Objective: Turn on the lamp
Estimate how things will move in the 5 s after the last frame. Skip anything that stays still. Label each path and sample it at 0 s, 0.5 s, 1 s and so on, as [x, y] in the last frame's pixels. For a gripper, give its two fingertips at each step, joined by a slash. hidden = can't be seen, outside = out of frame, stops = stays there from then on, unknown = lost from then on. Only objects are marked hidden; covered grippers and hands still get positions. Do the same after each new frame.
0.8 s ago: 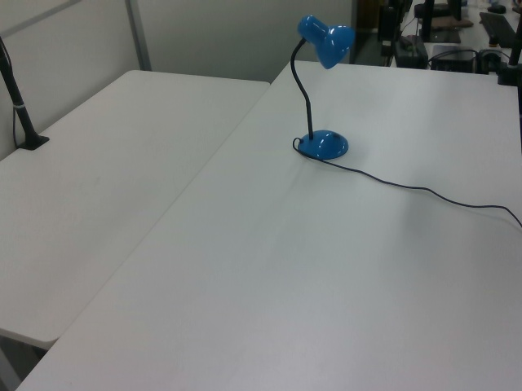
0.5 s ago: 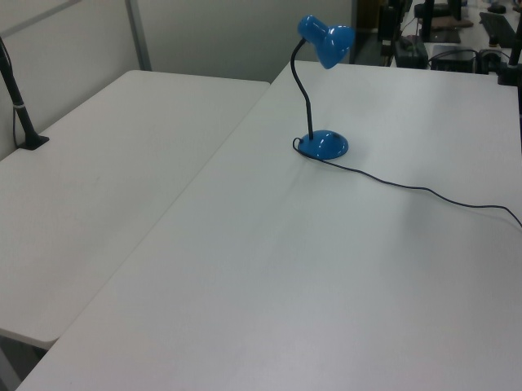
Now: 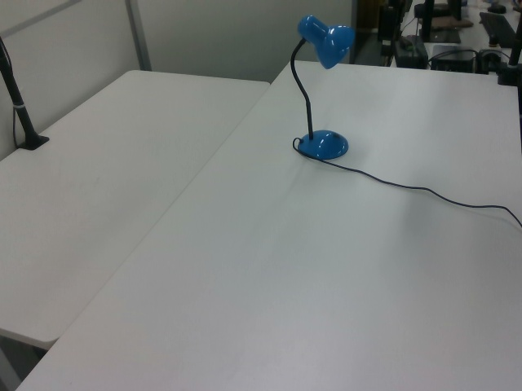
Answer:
gripper: [393, 41]/[386, 55] [394, 41]/[386, 56] [398, 43]/[391, 57] [416, 54]/[418, 68] [410, 86]/[410, 95] [393, 106]/[392, 106] [375, 115]/[375, 115] [355, 129]/[355, 129] [340, 124]/[340, 124] [337, 130]/[337, 130] [336, 132]/[336, 132]

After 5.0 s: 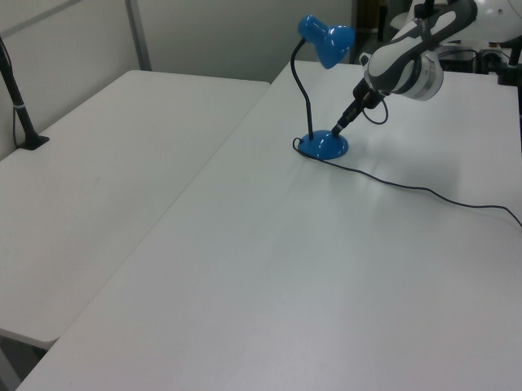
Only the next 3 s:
gripper: [336, 132]/[336, 132] [335, 133]/[335, 133] [334, 132]/[334, 132] [363, 128]/[363, 128] [421, 73]/[421, 73] [408, 47]/[405, 54] [400, 38]/[391, 50]

